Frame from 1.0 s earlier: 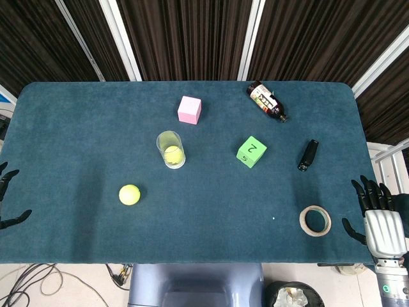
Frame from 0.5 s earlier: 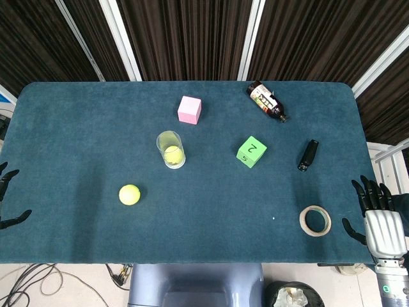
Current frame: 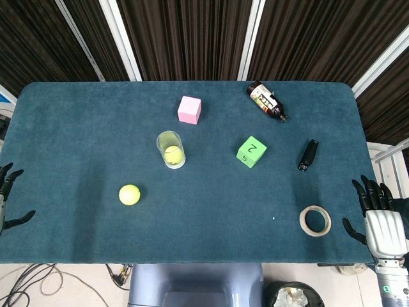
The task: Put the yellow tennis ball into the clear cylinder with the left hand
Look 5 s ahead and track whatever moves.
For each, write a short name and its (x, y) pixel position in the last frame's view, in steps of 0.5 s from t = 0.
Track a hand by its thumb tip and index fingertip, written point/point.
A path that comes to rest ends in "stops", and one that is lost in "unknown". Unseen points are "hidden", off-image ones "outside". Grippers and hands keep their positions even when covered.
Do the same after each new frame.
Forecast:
yellow tennis ball: (130, 194) (130, 194) (130, 194) (130, 194) (128, 197) (127, 191) (142, 166) (163, 145) (171, 140) (171, 145) (171, 146)
left robot hand: (35, 212)/(23, 171) (75, 210)/(79, 170) (112, 211)/(126, 175) (128, 213)/(145, 181) (129, 210)/(142, 187) (131, 201)/(139, 183) (147, 176)/(154, 157) (168, 155)/(176, 136) (176, 150)/(184, 129) (172, 153)/(183, 127) (164, 154)/(176, 124)

